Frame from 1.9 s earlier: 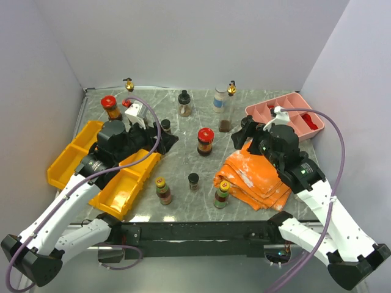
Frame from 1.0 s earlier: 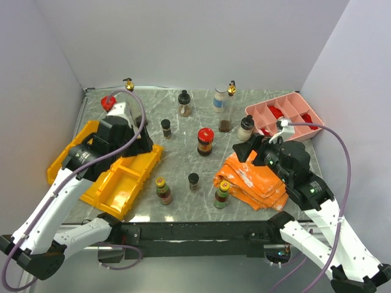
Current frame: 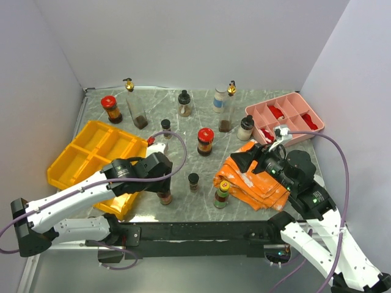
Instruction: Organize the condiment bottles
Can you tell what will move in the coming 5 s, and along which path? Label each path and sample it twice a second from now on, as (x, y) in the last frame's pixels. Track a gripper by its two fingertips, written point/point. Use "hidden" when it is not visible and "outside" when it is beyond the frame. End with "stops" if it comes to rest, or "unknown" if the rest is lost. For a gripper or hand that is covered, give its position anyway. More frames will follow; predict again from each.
yellow-capped sauce bottle: (163, 191) (163, 191) (166, 164) hidden (69, 142) (70, 150) (70, 153) (70, 153) (70, 153) hidden (70, 153)
robot's left gripper: (152, 183)/(168, 186) (157, 183)/(165, 184) (160, 164)/(169, 165) (127, 120)/(135, 117) (61, 134)/(67, 128) (60, 145)/(65, 138) (64, 153)/(69, 147) (60, 153)/(72, 136) (65, 131)/(82, 114) (116, 120)/(137, 115) (151, 133)/(170, 136)

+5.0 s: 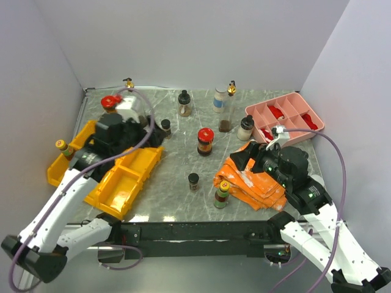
yellow-capped sauce bottle: (222, 195) (222, 195) (222, 195) (222, 195) (222, 194) (216, 189) hidden hidden hidden hidden hidden
robot's left gripper: (147, 131)/(167, 133) (193, 158)/(211, 171) (214, 168)/(230, 184) (222, 183)/(233, 195) (223, 185)/(228, 191) (218, 176)/(225, 182) (200, 139)/(209, 142) (132, 120)/(141, 117) (70, 138)/(77, 132) (43, 150)/(48, 142) (35, 158)/(39, 150)
robot's right gripper: (231, 154)/(249, 154) (240, 146)/(260, 149) (245, 144)/(264, 147) (246, 145)/(264, 148) (242, 147)/(260, 149) (240, 147)/(259, 149) (242, 148)/(260, 149) (240, 150)/(258, 150) (236, 154)/(254, 153) stops

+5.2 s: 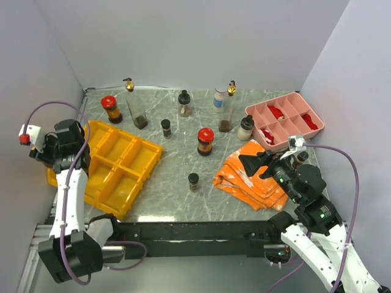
robot's left gripper: (37, 157)/(41, 149) (43, 163)/(45, 155) (48, 164)/(50, 156) (42, 164)/(48, 148) (40, 132)/(55, 111) (97, 120)/(117, 112) (114, 103)/(135, 101) (123, 97)/(140, 97) (129, 89)/(141, 90) (134, 88)/(139, 89) (125, 82)/(131, 82)
robot's right gripper: (240, 155)/(257, 152) (240, 155)/(257, 153) (242, 156)/(259, 153) (242, 157)/(259, 154) (237, 157)/(255, 156) (234, 156)/(252, 155) (233, 154)/(251, 152) (232, 152)/(249, 149) (232, 152)/(250, 148) stops

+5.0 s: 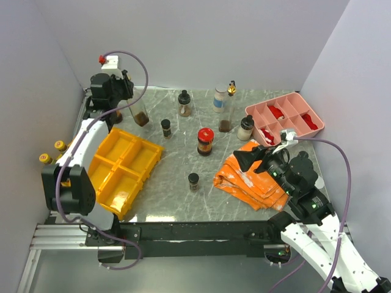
glass bottle with gold spout: (136, 103) hidden hidden hidden hidden hidden (82, 129) hidden (82, 129) stops
robot's left gripper: (127, 83)/(132, 83) (89, 79)/(95, 78) (67, 99)/(72, 96) (68, 110)/(73, 106) (71, 116)/(76, 112) (66, 118)/(79, 108) (53, 94)/(75, 80) (120, 90)/(141, 88) (151, 115)/(171, 120) (149, 113)/(169, 118) (144, 112)/(165, 116)
robot's right gripper: (234, 151)/(252, 147) (235, 152)/(252, 148) (235, 153)/(252, 149) (234, 153)/(250, 148) (235, 154)/(251, 148) (236, 155)/(252, 149) (235, 155)/(251, 151) (229, 122)/(250, 123) (228, 95)/(247, 96) (221, 92)/(237, 91) (228, 89)/(236, 88)

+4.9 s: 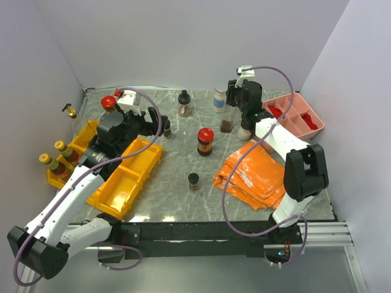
glass bottle with gold spout: (229, 110) (229, 96) (198, 119) (175, 152) (168, 163) (167, 163) (167, 163) (167, 163) (167, 163) (169, 164) (168, 155)
robot's left gripper: (146, 112)/(167, 117) (138, 111)/(159, 114) (122, 110)/(145, 111) (118, 110)/(142, 109) (118, 110)/(142, 109) (118, 110)/(142, 109) (132, 113)/(154, 117) (157, 131)/(177, 141) (161, 144)/(179, 152) (166, 146)/(173, 149) (167, 142)/(174, 144)
robot's right gripper: (227, 91)/(235, 90) (224, 77)/(232, 76) (194, 93)/(202, 89) (164, 136)/(170, 130) (157, 148)/(163, 142) (152, 153)/(166, 137) (177, 158)/(192, 140) (197, 165)/(212, 147) (210, 165)/(225, 148) stops

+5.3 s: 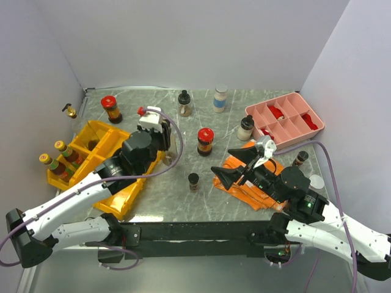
glass bottle with gold spout: (167, 144) hidden hidden hidden (94, 111) (93, 114) (92, 117) stops
robot's left gripper: (162, 126)/(170, 128) (133, 90)/(142, 89) (99, 84)/(107, 82) (86, 81)/(95, 79) (83, 88)/(91, 86) (83, 95)/(91, 94) (84, 98)/(91, 96) (76, 99)/(94, 94) (73, 84)/(96, 78) (90, 84)/(113, 80) (155, 103)/(176, 108)
robot's right gripper: (211, 166)/(227, 150) (212, 168)/(228, 151) (212, 171)/(226, 153) (212, 171)/(226, 154) (212, 172)/(226, 154) (211, 172)/(225, 154) (211, 172)/(225, 154) (213, 172)/(227, 155) (213, 173)/(227, 158) (211, 172)/(228, 161) (218, 171)/(237, 164)

